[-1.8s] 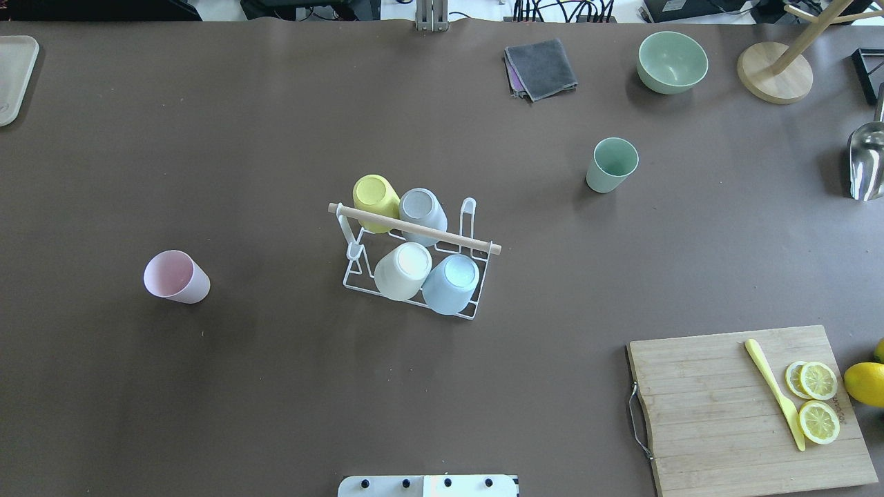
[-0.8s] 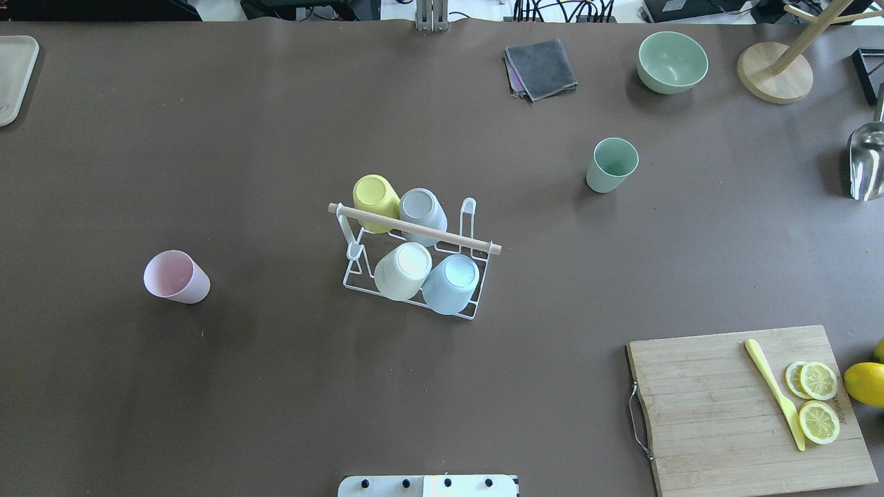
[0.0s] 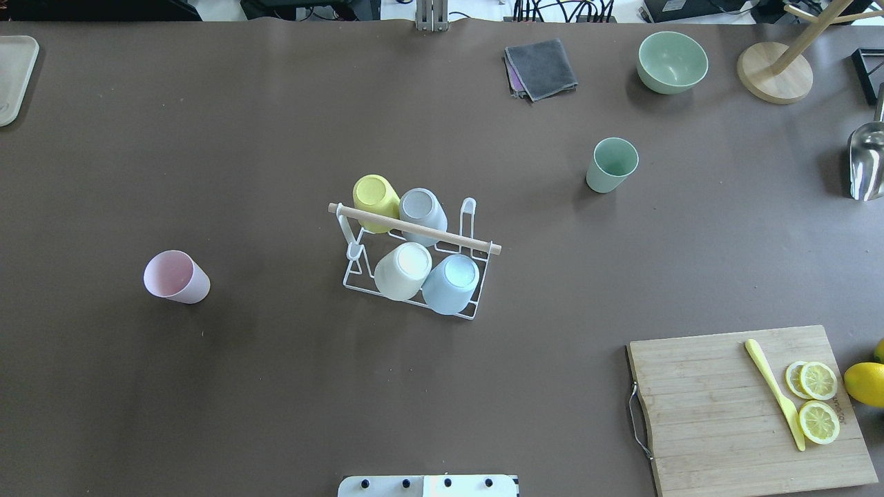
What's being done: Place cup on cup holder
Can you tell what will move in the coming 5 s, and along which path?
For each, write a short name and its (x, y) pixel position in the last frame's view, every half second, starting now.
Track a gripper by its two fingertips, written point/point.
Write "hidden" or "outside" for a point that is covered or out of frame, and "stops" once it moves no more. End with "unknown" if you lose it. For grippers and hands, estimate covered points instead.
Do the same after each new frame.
robot's left gripper: outside outside outside outside outside outside outside outside outside outside outside/(4, 213)
robot's right gripper: outside outside outside outside outside outside outside outside (795, 159)/(849, 148) (704, 140)/(756, 125) (640, 85)/(692, 72)

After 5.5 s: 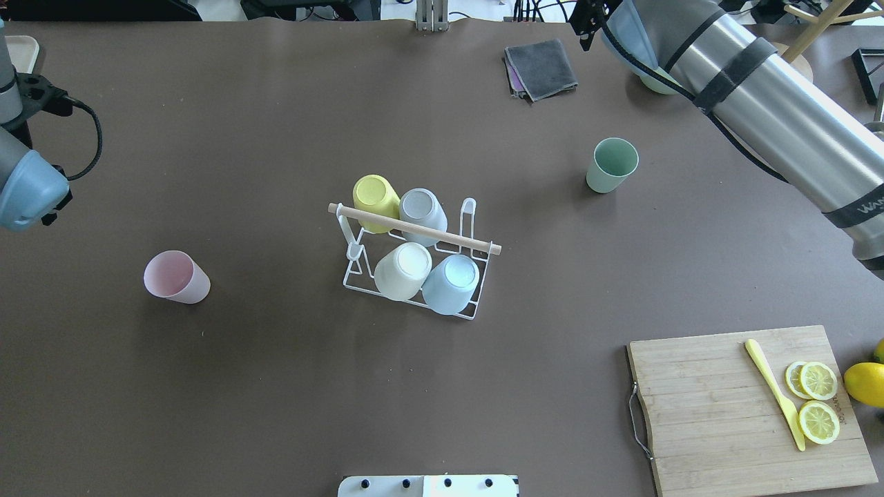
pink cup: (177, 277) (177, 277) (177, 277) (177, 277) (177, 277) (177, 277) (177, 277) (173, 281) (167, 287) (161, 293) (157, 291)
robot's left gripper: outside/(44, 217) (39, 186)/(94, 213) (106, 200)/(157, 224) (134, 210)/(182, 234) (153, 225)/(201, 245) (158, 239)/(205, 257) (155, 252)/(201, 270) (146, 266)/(191, 282) (147, 277)/(184, 290) (142, 284)/(181, 298) (142, 286)/(178, 298)
robot's right gripper: (585, 47)/(635, 33) (556, 45)/(604, 29) (560, 75)/(605, 56) (565, 101)/(607, 82) (569, 124)/(613, 108) (577, 146)/(619, 128) (579, 168)/(620, 149) (582, 180)/(622, 161) (582, 181)/(622, 162) stops

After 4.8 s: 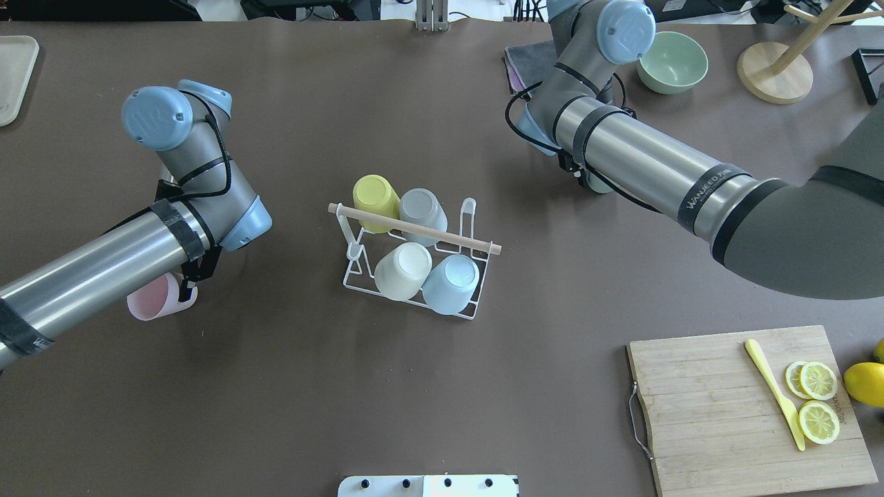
pink cup: (160, 295) (152, 271) (177, 200) (234, 158) (256, 191) (277, 215) (300, 220) (322, 225) (341, 229) (355, 230) (352, 228)
mint green cup: (612, 164) (610, 163) (612, 150) (614, 120) (603, 96) (592, 75) (581, 61) (570, 48) (545, 62) (508, 98) (477, 129)
robot's left gripper: (143, 286)/(179, 299) (132, 266)/(170, 278) (162, 185)/(193, 201) (223, 141)/(249, 162) (259, 180)/(283, 206) (263, 201)/(289, 231) (278, 214)/(309, 239) (311, 215)/(342, 240) (331, 220)/(362, 244) (343, 220)/(374, 244) (339, 217)/(370, 240)
robot's right gripper: (585, 186)/(624, 168) (591, 187)/(622, 172) (594, 176)/(624, 162) (594, 133)/(624, 120) (580, 108)/(612, 95) (551, 81)/(585, 71) (533, 49)/(565, 41) (545, 37)/(572, 28) (501, 66)/(527, 54) (486, 84)/(510, 70) (453, 119)/(476, 104)

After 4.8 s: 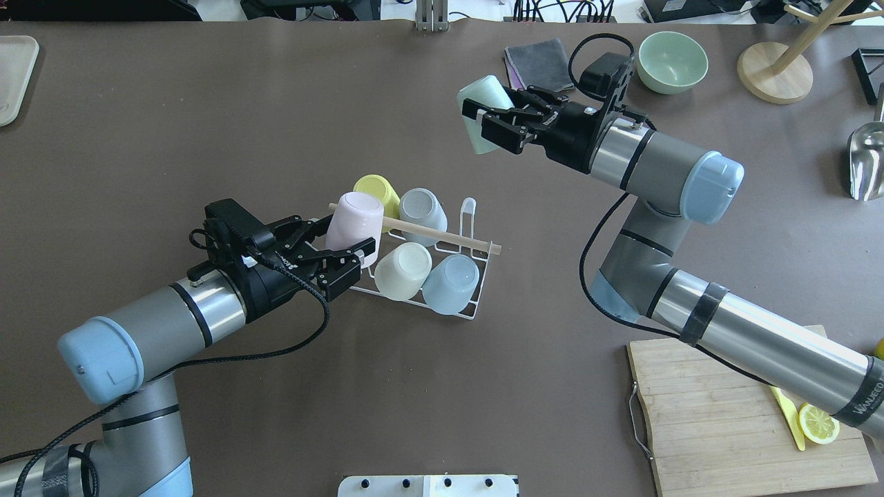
pink cup: (354, 229) (351, 231) (361, 255) (354, 266) stops
mint green cup: (486, 115) (460, 155) (454, 175) (453, 179) (456, 190) (462, 201) (467, 210) stops
robot's left gripper: (341, 219)/(372, 243) (337, 216)/(368, 238) (327, 216)/(369, 246) (281, 221)/(322, 255) (141, 206)/(181, 233) outside/(12, 209) outside outside outside outside outside
robot's right gripper: (464, 103)/(488, 88) (438, 147)/(460, 130) (432, 166)/(453, 149) (432, 170)/(453, 152) (435, 184)/(454, 165) (442, 191)/(460, 171) (448, 191)/(473, 165) (470, 138)/(500, 116) (492, 87)/(531, 75) (527, 91)/(574, 83) (663, 94)/(719, 85)

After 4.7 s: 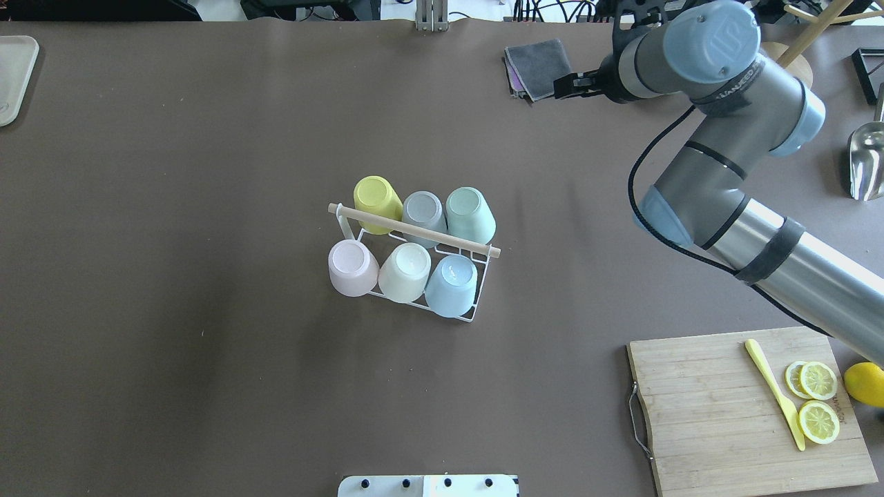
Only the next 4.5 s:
robot's right gripper: (570, 92)/(620, 86) (727, 101)/(787, 84) outside outside outside outside outside outside outside outside

